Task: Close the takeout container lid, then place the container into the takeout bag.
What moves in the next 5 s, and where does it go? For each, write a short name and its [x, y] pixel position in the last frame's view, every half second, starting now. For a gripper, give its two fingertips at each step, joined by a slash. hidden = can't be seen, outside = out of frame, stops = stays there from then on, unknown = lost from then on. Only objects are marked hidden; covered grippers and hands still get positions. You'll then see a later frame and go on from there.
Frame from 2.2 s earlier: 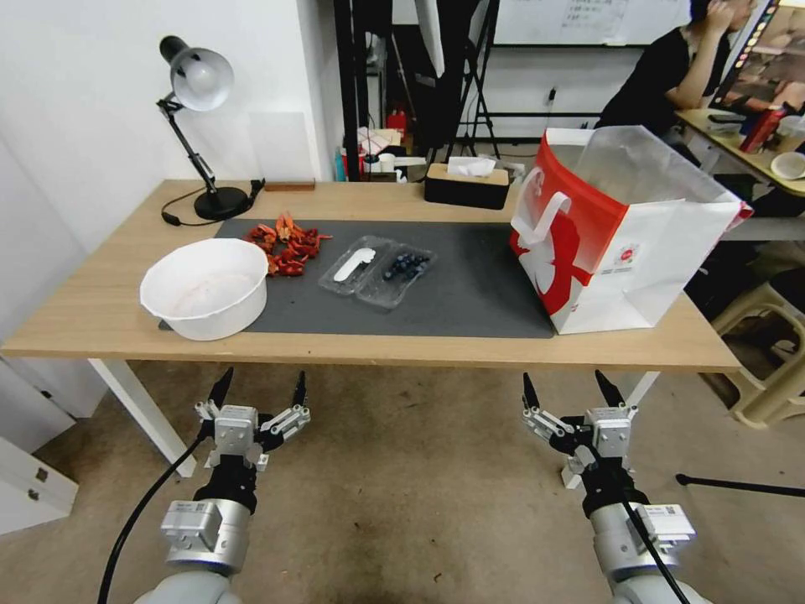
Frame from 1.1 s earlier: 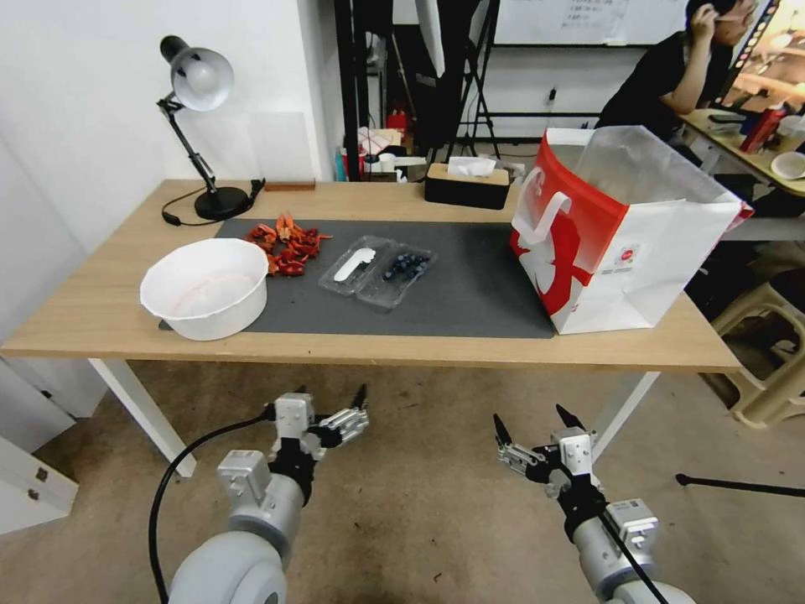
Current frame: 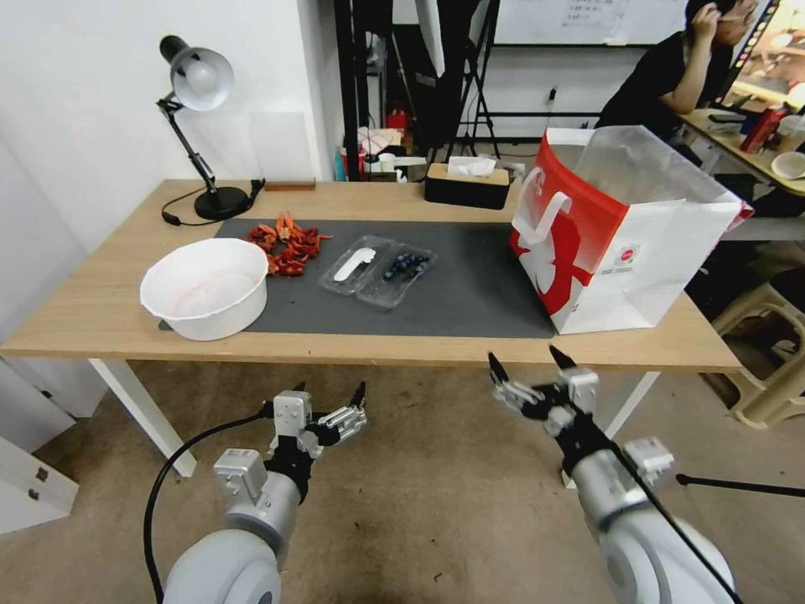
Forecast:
clear plastic takeout container: [379, 271] [379, 271] [379, 271] [379, 271] [379, 271] [380, 272] [388, 278] [398, 283] stops
robot's left gripper: [306, 385]/[363, 384] [294, 385]/[352, 382] [287, 387]/[344, 382] [285, 388]/[342, 384] [285, 387]/[342, 382] [283, 384]/[340, 380] [282, 383]/[340, 378] [283, 383]/[340, 378] [282, 383]/[340, 377] [289, 382]/[346, 376] [295, 372]/[347, 357]
robot's right gripper: [548, 346]/[490, 353] [475, 293]/[428, 295] [440, 271]/[391, 270] [439, 281]/[391, 281] [439, 287]/[391, 286] [449, 293]/[401, 291] [476, 293]/[427, 290] [492, 291]/[443, 288] [514, 271]/[461, 275] [562, 360]/[500, 365] [552, 407]/[489, 411]

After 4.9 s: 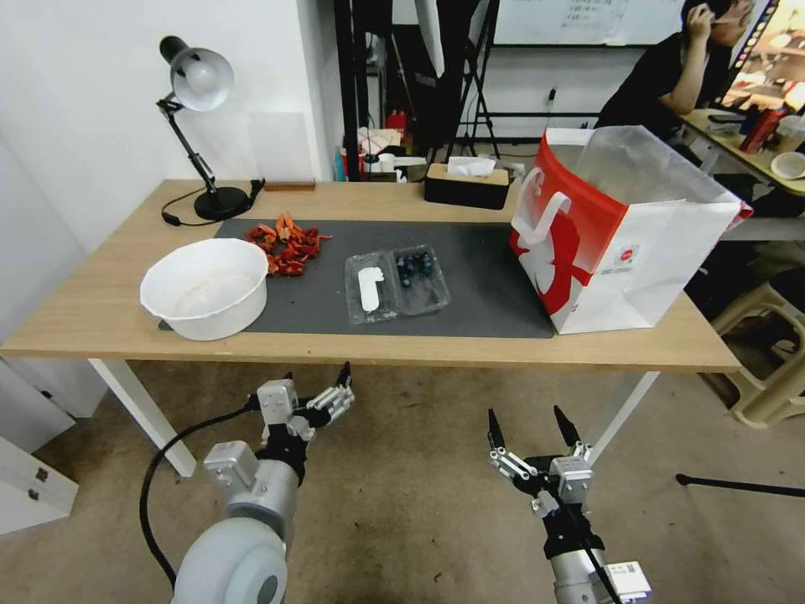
clear plastic takeout container: [398, 283] [398, 283] [398, 283] [398, 283] [398, 283] [398, 281] [398, 275] [401, 271] [409, 271] [416, 272] [416, 274]
robot's left gripper: [293, 375]/[348, 365] [338, 350]/[368, 313] [390, 327]/[416, 288] [400, 324]/[425, 287] [395, 326]/[419, 288] [388, 322]/[411, 284] [380, 314]/[399, 275] [377, 287]/[399, 252] [416, 278]/[441, 245] [436, 287]/[457, 260] [435, 293]/[442, 285]
robot's right gripper: [554, 408]/[492, 411] [545, 399]/[483, 405] [546, 406]/[484, 411] [548, 410]/[486, 414] [552, 409]/[490, 413] [552, 411]/[489, 415] [550, 415]/[487, 420] [547, 417]/[485, 422] [548, 417]/[485, 422] [547, 418]/[484, 423] [547, 390]/[486, 394]

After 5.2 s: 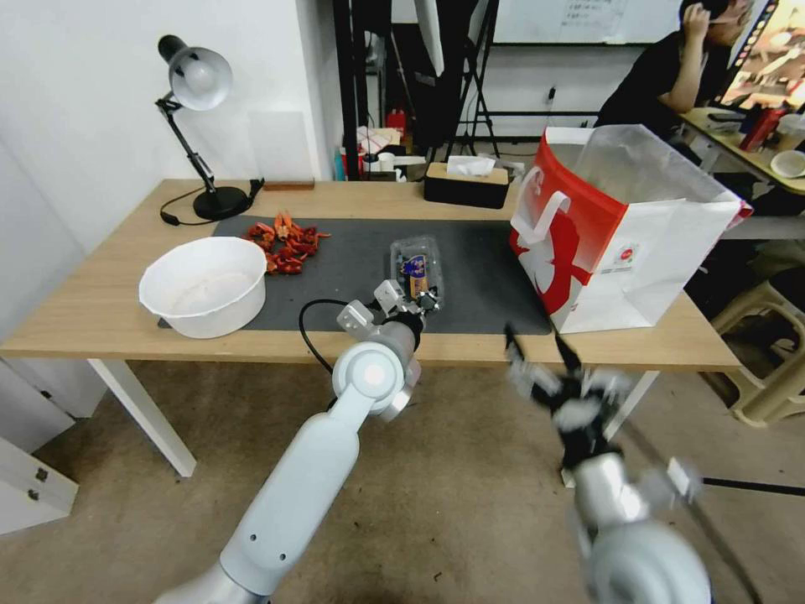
clear plastic takeout container: [416, 274] [416, 275] [416, 276] [416, 276] [416, 276] [417, 276] [427, 278] [438, 279] [431, 271] [500, 164] [624, 100]
robot's left gripper: [436, 291]/[437, 289] [436, 291]/[436, 291] [433, 292]/[433, 291] [433, 291]/[433, 291] [432, 292]/[432, 292] [430, 290]/[430, 290] [389, 290]/[390, 290] [324, 312]/[343, 310] [268, 358]/[319, 362] [257, 386]/[312, 385] [261, 386]/[316, 384]
robot's right gripper: [556, 341]/[506, 336] [506, 284]/[482, 253] [466, 271]/[434, 247] [449, 288]/[415, 268] [438, 287]/[408, 269] [427, 286]/[417, 279] [430, 279]/[429, 279] [448, 283]/[448, 283] [440, 277]/[440, 277] [491, 164]/[491, 164] [686, 86]/[686, 86]

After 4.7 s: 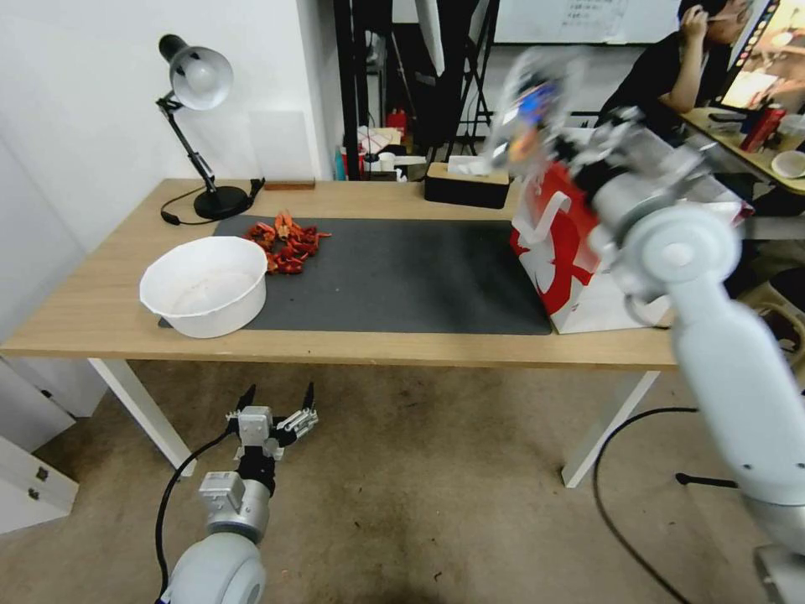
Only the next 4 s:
clear plastic takeout container: [535, 111] [684, 93] hidden hidden hidden hidden hidden hidden hidden
robot's left gripper: [257, 387]/[312, 385] [266, 383]/[320, 381] [261, 384]/[315, 380] [261, 382]/[315, 379] [265, 381]/[319, 377] stops
robot's right gripper: [562, 111]/[562, 111] [695, 112]/[694, 112] [681, 144]/[662, 132] [660, 153]/[607, 144] [627, 284]/[557, 292] [602, 385]/[539, 386] stops

